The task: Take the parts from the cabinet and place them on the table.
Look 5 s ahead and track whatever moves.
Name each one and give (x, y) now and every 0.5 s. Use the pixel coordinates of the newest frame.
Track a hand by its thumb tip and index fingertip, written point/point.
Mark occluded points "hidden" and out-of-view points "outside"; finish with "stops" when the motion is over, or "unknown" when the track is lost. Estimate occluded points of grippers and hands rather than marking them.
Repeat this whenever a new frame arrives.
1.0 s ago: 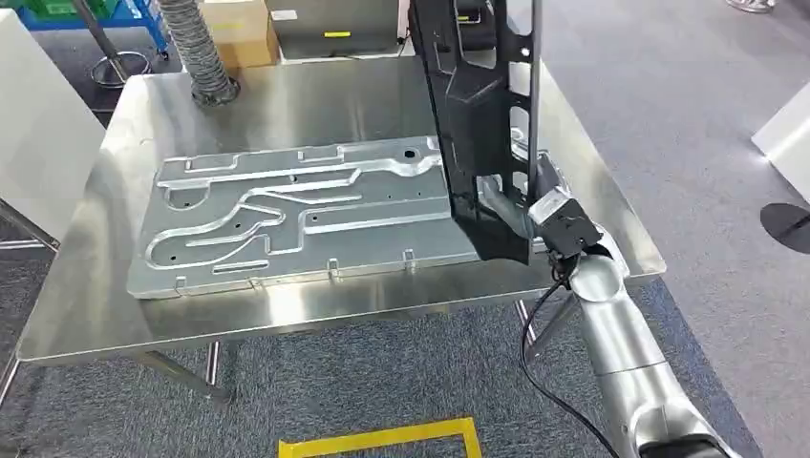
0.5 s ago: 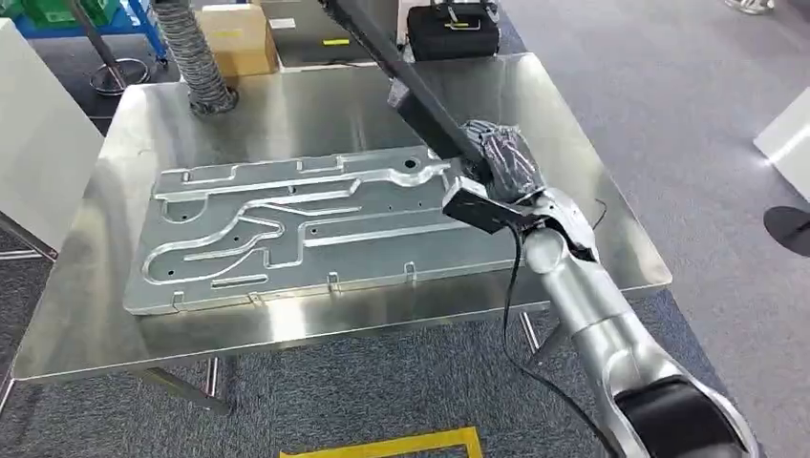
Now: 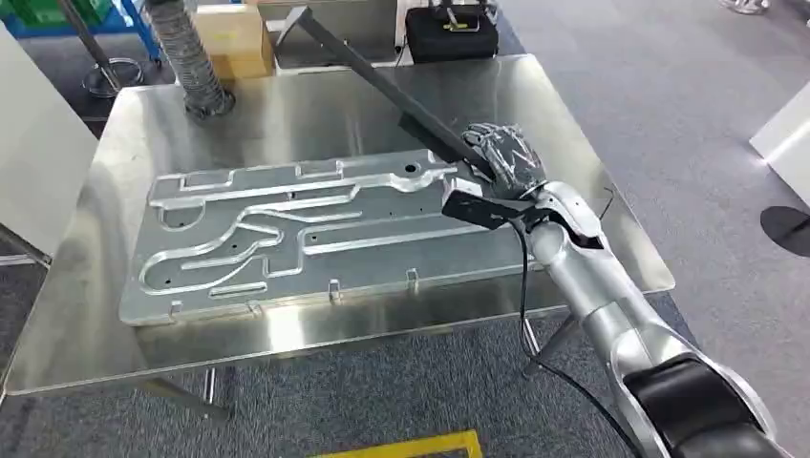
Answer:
black slotted panel: (411, 113) (393, 149) (400, 182) (390, 180) (410, 182) (397, 204) (386, 202) (394, 186) (376, 163) (375, 138) (370, 106)
right robot hand: (461, 168)/(464, 133) (447, 181)/(443, 148) (450, 202)/(447, 175) (442, 200)/(437, 175) (464, 206)/(461, 180) (432, 229)/(410, 170) (444, 236)/(422, 169) (439, 234)/(419, 178) (448, 239)/(429, 179) (443, 242)/(423, 185) (458, 274)/(440, 219)

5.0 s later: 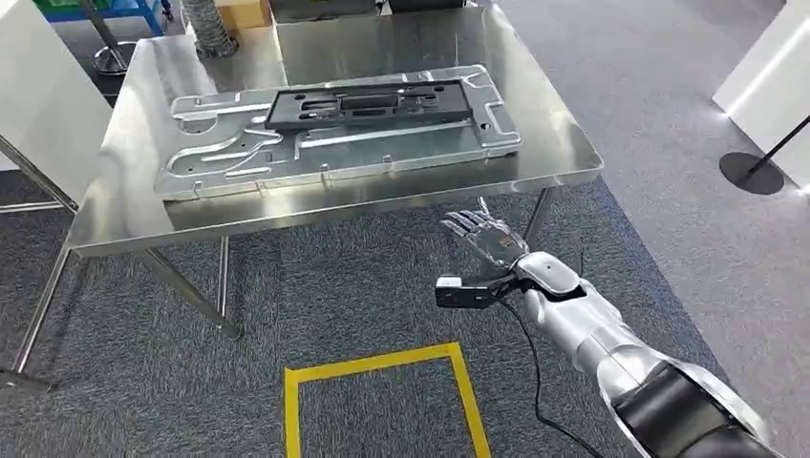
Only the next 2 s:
black slotted panel: (370, 104) (372, 83) (372, 68) (373, 55) (373, 41)
right robot hand: (459, 277)/(442, 221) (463, 341)/(454, 297) outside outside outside

